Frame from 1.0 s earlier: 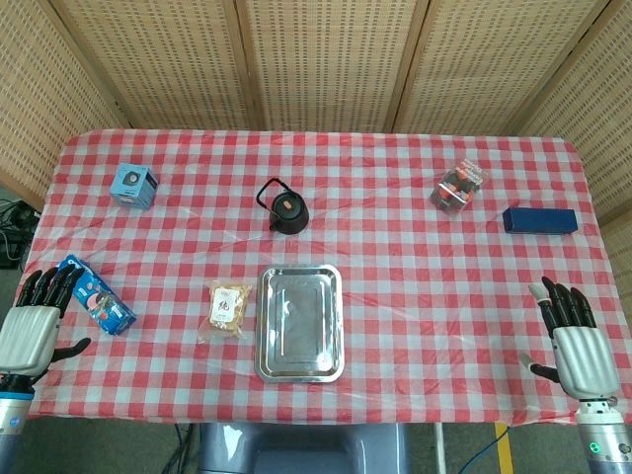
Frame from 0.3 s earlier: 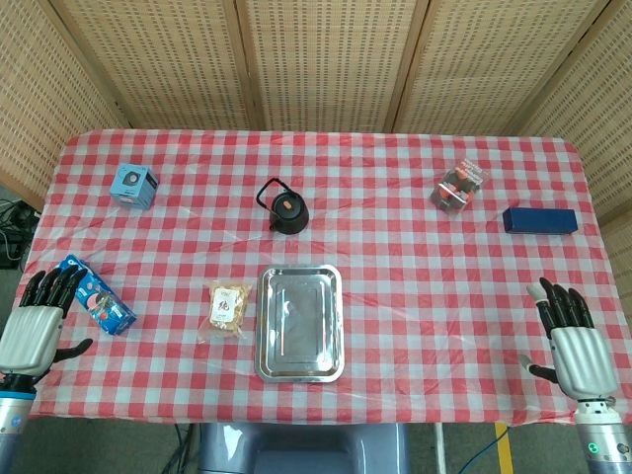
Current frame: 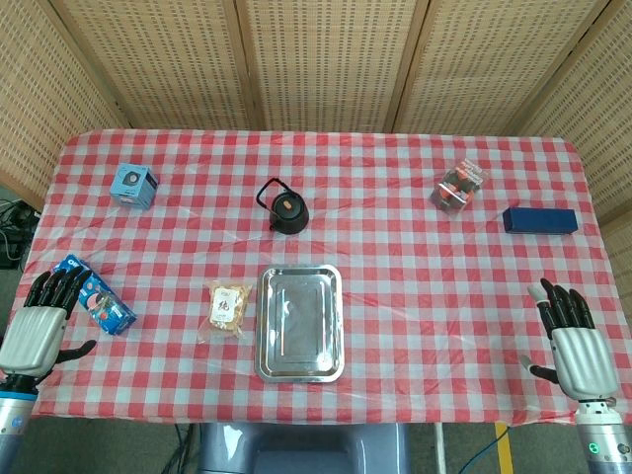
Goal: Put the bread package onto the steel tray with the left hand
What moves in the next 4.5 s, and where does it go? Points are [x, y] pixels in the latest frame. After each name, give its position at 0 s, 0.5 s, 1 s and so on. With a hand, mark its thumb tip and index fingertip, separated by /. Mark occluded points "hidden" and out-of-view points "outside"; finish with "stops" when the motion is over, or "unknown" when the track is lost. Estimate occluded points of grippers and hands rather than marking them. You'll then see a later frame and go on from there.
bread in clear package: [225, 309] [225, 309] [225, 309] [225, 309] [226, 308] [225, 291] [272, 301] [298, 320] stops
left robot hand: [95, 343]/[90, 272] [127, 342]/[138, 273] [181, 336]/[202, 270] [213, 342]/[239, 279] [215, 341]/[238, 281] [217, 314]/[235, 269] [259, 323]/[282, 279] [284, 338]/[309, 292] [275, 335]/[303, 273] [193, 308]/[199, 237]
right robot hand: [521, 357]/[530, 287] [519, 359]/[526, 288] [521, 357]/[531, 286] [524, 356]/[537, 286] [526, 356]/[540, 284] [526, 356]/[540, 284] [533, 356]/[549, 283] [540, 354]/[560, 280] [540, 354]/[560, 280] [535, 354]/[552, 281]

